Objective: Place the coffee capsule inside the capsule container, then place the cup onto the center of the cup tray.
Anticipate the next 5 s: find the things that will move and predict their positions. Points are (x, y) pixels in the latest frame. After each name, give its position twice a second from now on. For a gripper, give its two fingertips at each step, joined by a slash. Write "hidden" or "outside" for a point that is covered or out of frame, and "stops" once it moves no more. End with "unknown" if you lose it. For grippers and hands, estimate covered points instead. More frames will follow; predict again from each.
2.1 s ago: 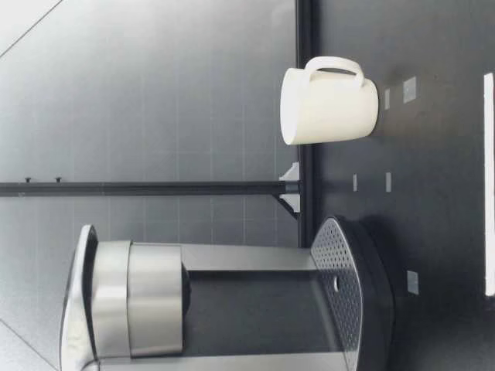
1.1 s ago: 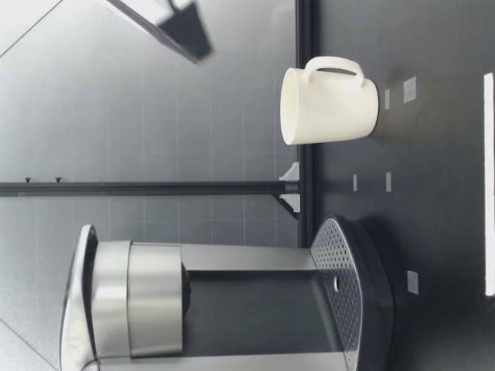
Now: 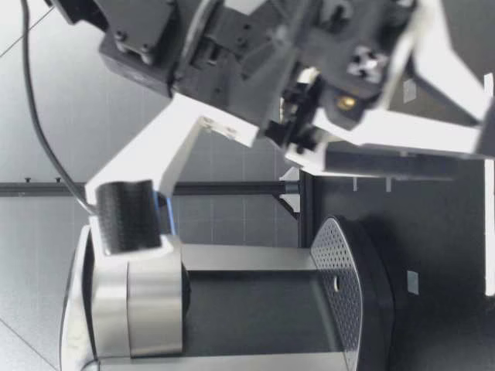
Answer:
white coffee capsule: hidden hidden hidden hidden hidden hidden (484, 259) (364, 158) (329, 105) (294, 53) (282, 47)
right gripper: (493, 145)/(455, 172) (493, 177)/(470, 197) (493, 208)/(486, 222) (493, 230)/(493, 241) (493, 250)/(493, 257) (493, 263)/(493, 267) (493, 259)/(493, 255) (340, 157)/(329, 157) (307, 100)/(298, 104) (275, 44)/(267, 52) (266, 35)/(257, 45)
left gripper: outside outside outside outside outside outside outside (15, 329)/(26, 332) (46, 301)/(57, 303) (77, 274)/(87, 274) (103, 274)/(116, 274)

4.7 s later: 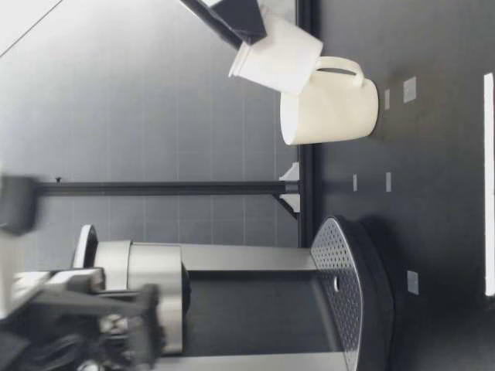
white coffee capsule: (277, 51) (285, 45) (283, 46) (283, 46) (284, 46) (277, 49) (269, 54) (263, 57) (243, 67) (110, 109) (32, 176)
silver coffee machine lid: (97, 301) (97, 301) (97, 301) (97, 301) (90, 301) (76, 303) (60, 305) (46, 310) (37, 315) stops
right gripper: (259, 39)/(251, 49) (271, 32)/(261, 43) (268, 33)/(258, 45) (268, 33)/(258, 45) (268, 32)/(258, 44) (261, 36)/(251, 48) (252, 41)/(241, 51) (245, 44)/(235, 53) (223, 50)/(218, 55) (88, 95)/(100, 84) (13, 172)/(27, 152)
left gripper: (91, 270)/(102, 270) (111, 277)/(126, 277) (123, 277)/(137, 277) (108, 282)/(122, 282) (80, 291)/(94, 291) (29, 302)/(43, 302) (4, 312)/(10, 314) (0, 335)/(2, 340) outside outside outside

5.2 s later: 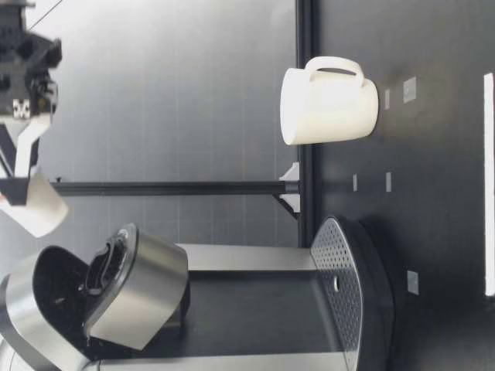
white coffee capsule: (34, 205) (50, 241) (66, 252) (78, 256) (84, 260) (86, 258) (106, 268) (106, 268) (106, 268) (106, 268) (118, 281)
silver coffee machine lid: (34, 316) (34, 316) (34, 316) (34, 316) (34, 316) (34, 316) (34, 316) (34, 316) (34, 316) (34, 316) (46, 310)
right gripper: (18, 205)/(26, 185) (37, 242)/(42, 223) (56, 256)/(58, 238) (69, 262)/(70, 244) (76, 267)/(76, 249) (74, 270)/(74, 252) (85, 277)/(82, 259) outside outside outside outside

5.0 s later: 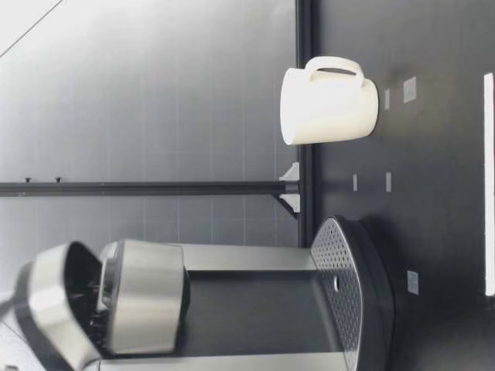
silver coffee machine lid: (46, 310) (70, 304) (78, 302) (90, 301) (97, 301) stops
right gripper: outside outside outside outside outside (19, 82)/(22, 77) (137, 72)/(142, 65) (241, 70)/(243, 55) (298, 69)/(292, 50) (312, 72)/(306, 51) (326, 75)/(320, 52)
left gripper: outside outside outside (35, 275)/(42, 278) (42, 282)/(50, 284) (14, 329)/(20, 332) (15, 353)/(20, 358) outside outside outside outside

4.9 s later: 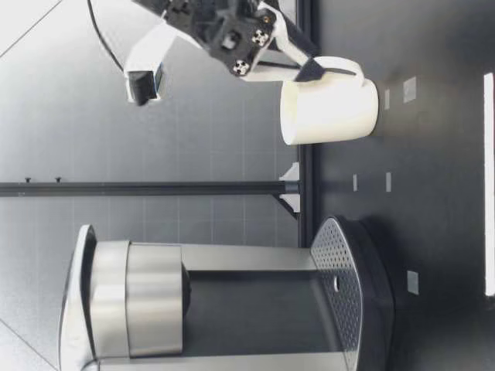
cream mug: (329, 104) (329, 104) (327, 104) (303, 134) (284, 179) (273, 243) (284, 258) (292, 267) (297, 277) stops
right gripper: (323, 75)/(317, 52) (341, 77)/(333, 54) (336, 76)/(330, 66) (310, 104)/(307, 95) (291, 147)/(288, 138) (280, 213)/(277, 204) (291, 230)/(288, 218) (300, 240)/(297, 225) (302, 250)/(303, 230) (299, 257)/(303, 229) (257, 234)/(261, 219)

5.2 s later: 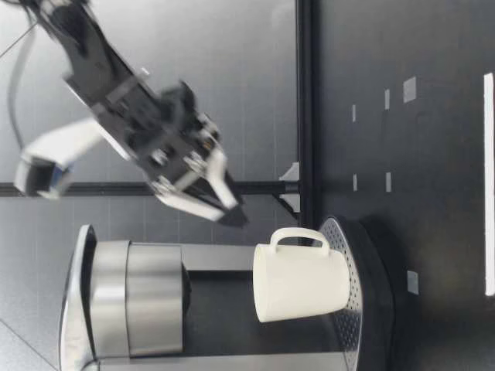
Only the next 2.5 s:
right gripper: (241, 224)/(244, 216) (175, 184)/(183, 165) (179, 177)/(184, 160) (179, 175)/(184, 159) (183, 174)/(187, 158) (184, 173)/(189, 157)
left gripper: outside (12, 318)/(19, 322) (41, 300)/(47, 305) (51, 298)/(56, 302) (56, 296)/(61, 300) (58, 294)/(62, 299)

